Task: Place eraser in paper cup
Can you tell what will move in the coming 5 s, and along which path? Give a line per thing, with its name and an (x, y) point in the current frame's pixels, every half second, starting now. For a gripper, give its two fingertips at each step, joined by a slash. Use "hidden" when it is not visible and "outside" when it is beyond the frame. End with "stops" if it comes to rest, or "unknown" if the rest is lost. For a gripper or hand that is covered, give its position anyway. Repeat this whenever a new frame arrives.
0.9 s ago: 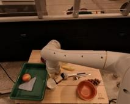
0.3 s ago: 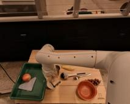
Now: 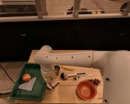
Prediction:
robot's right gripper: (51, 83)/(50, 84) (54, 81)/(45, 89) (56, 79)/(43, 90) (57, 79)/(44, 89) (58, 76)/(44, 87) (58, 74)/(44, 85) stops

